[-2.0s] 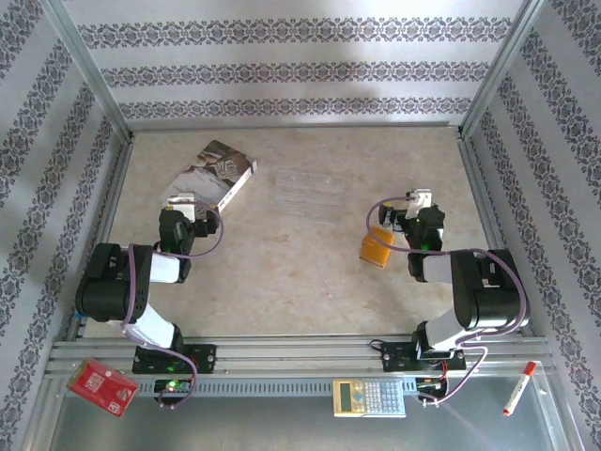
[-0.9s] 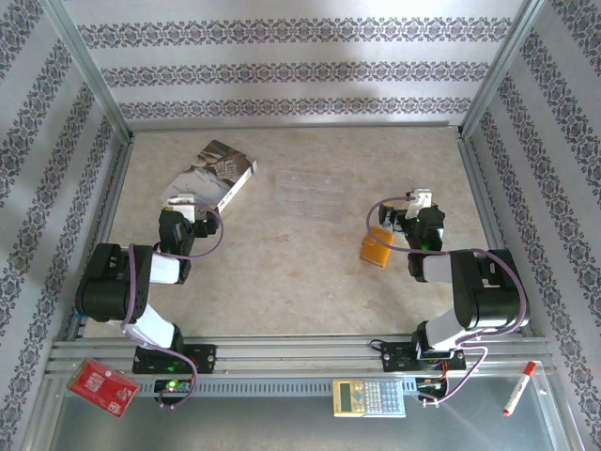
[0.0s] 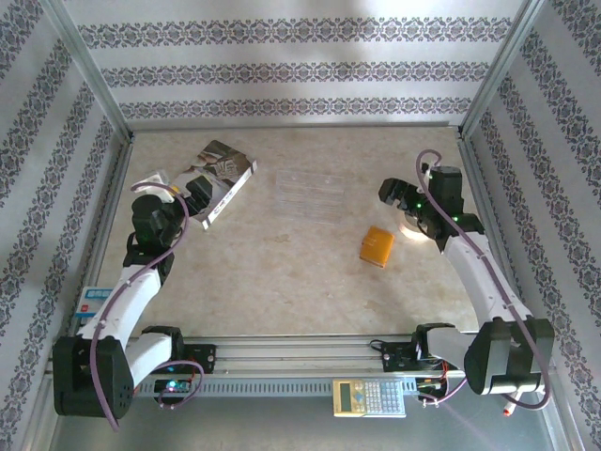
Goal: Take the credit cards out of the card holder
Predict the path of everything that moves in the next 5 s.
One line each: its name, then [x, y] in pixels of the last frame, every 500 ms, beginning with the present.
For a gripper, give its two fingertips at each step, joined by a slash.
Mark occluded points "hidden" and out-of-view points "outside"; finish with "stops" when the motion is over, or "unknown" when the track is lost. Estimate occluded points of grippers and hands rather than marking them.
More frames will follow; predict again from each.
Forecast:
orange card holder: [377, 246] [377, 246] [374, 249] [330, 261] [323, 263] [321, 264] [321, 264] [321, 264] [316, 260] [305, 256] [297, 260]
robot's left gripper: [177, 188]/[203, 178] [208, 188]/[226, 176] [218, 195]/[235, 181] [245, 216]/[264, 203] [291, 258]/[304, 249] [307, 258]/[317, 252] [303, 262]/[314, 256] [307, 267]/[317, 262] [314, 265]/[318, 263] [282, 244]/[287, 244] [274, 257]/[282, 262]
robot's right gripper: [386, 188]/[414, 201] [360, 235]/[387, 244] [354, 236]/[381, 243] [302, 252]/[329, 255] [339, 253]/[351, 257] [334, 263]/[341, 266] [332, 263]/[339, 266] [332, 264]/[339, 266] [337, 261]/[344, 264] [359, 238]/[366, 242] [366, 238]/[377, 244]

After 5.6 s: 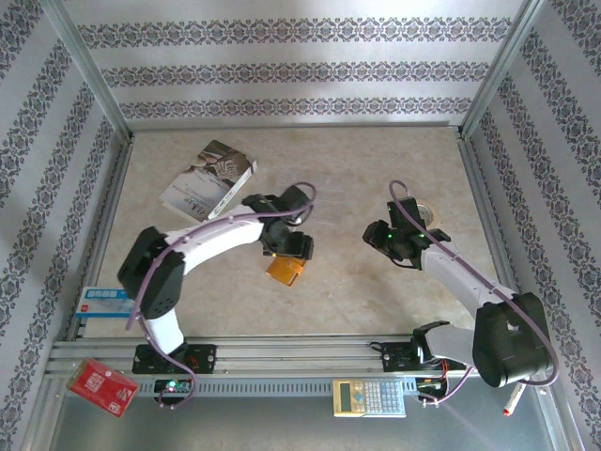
orange card holder: [287, 266] [289, 265] [291, 264] [293, 262] [296, 259] [297, 257] stops
robot's left gripper: [282, 255]/[305, 257] [266, 265]/[280, 262] [275, 273]/[285, 269] [279, 273]/[288, 268] [284, 268]/[291, 263] [289, 262]/[290, 261] stops
robot's right gripper: [368, 237]/[379, 243] [312, 253]/[323, 256] [297, 253]/[302, 254] [302, 243]/[309, 244] [301, 258]/[306, 259] [301, 255]/[307, 257] [299, 248]/[310, 249] [295, 252]/[306, 253] [300, 250]/[305, 250] [319, 249]/[319, 249] [318, 250]/[326, 250]

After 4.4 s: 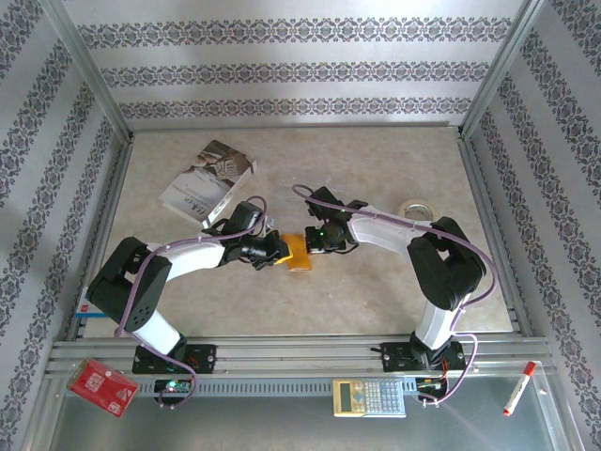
robot's left gripper: [290, 257]/[290, 257] [289, 258]/[290, 257] [289, 258]/[290, 258] [281, 260]/[293, 254] [260, 244]/[279, 236] [253, 241]/[272, 233] [280, 246]/[287, 242] [304, 242]/[311, 239] [313, 250]/[319, 248] stops
robot's right gripper: [314, 249]/[315, 249] [319, 249]/[327, 250] [314, 251]/[321, 251] [313, 247]/[314, 247] [311, 238]/[311, 238] [299, 226]/[299, 226] [315, 230]/[315, 230] [333, 248]/[334, 248] [341, 247]/[342, 247] [337, 228]/[343, 230] [323, 255]/[325, 256]

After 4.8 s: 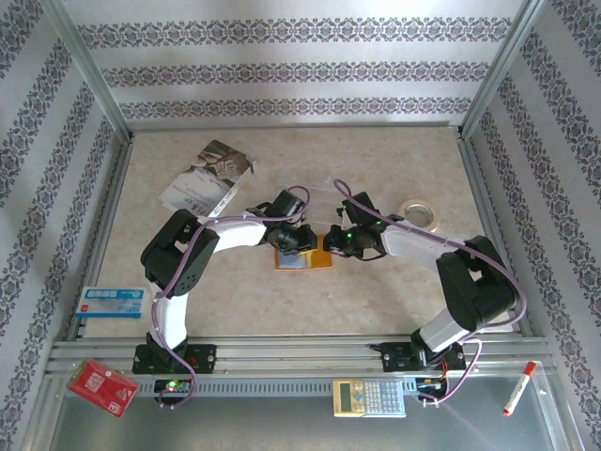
robot's left gripper: [312, 250]/[316, 249] [300, 237]/[312, 232] [281, 255]/[292, 251] [284, 257]/[291, 255] [293, 255]/[299, 253] [306, 248]/[314, 244] [310, 240]/[319, 236] [286, 246]/[300, 242] [285, 253]/[298, 249] [288, 255]/[300, 251] [296, 254]/[307, 250]
robot's right gripper: [325, 249]/[328, 250] [323, 256]/[326, 257] [323, 255]/[326, 257] [322, 255]/[325, 257] [322, 255]/[325, 256] [326, 254]/[331, 255] [333, 239]/[339, 241] [317, 252]/[323, 254] stops

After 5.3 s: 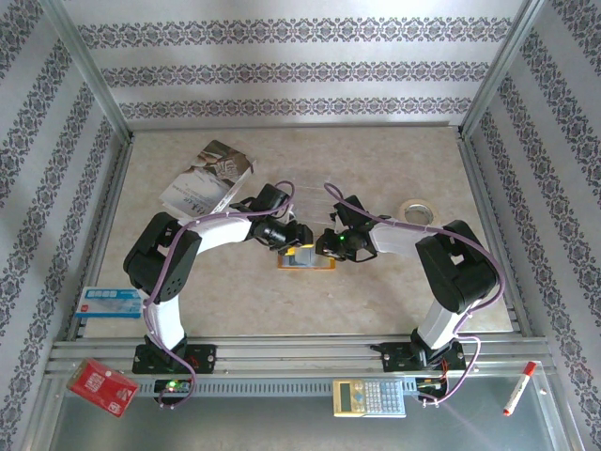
robot's left gripper: [302, 251]/[313, 246] [322, 250]/[331, 245] [292, 238]/[299, 234] [286, 251]/[291, 249] stops
robot's right gripper: [318, 253]/[324, 255] [340, 241]/[347, 245] [321, 235]/[328, 239] [308, 246]/[312, 248] [307, 247]/[310, 249] [307, 247]/[311, 249] [306, 248]/[309, 249] [308, 246]/[310, 248] [308, 247]/[309, 248] [310, 247]/[311, 247] [315, 248]/[315, 248]

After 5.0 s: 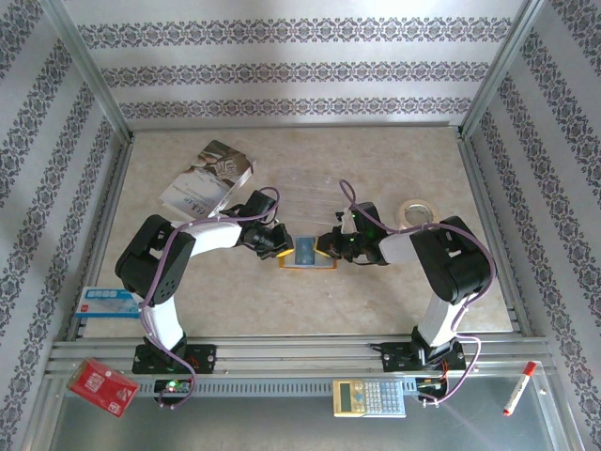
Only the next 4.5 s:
blue credit card: [304, 251] [303, 250] [303, 250] [303, 250] [305, 250] [306, 250] [305, 250] [306, 250] [318, 245] [327, 227]
robot's left gripper: [289, 252]/[292, 251] [294, 249]/[298, 247] [294, 248]/[295, 248] [294, 249]/[294, 248] [294, 249]/[294, 249] [294, 249]/[294, 249] [294, 249]/[294, 249] [294, 249]/[294, 249] [294, 249]/[295, 248] [292, 235]/[302, 229]
robot's right gripper: [315, 248]/[315, 248] [313, 247]/[314, 247] [312, 246]/[313, 247] [311, 246]/[312, 247] [311, 246]/[312, 246] [316, 246]/[317, 246] [312, 246]/[315, 249] [313, 248]/[314, 249] [325, 246]/[325, 246] [335, 226]/[335, 226]

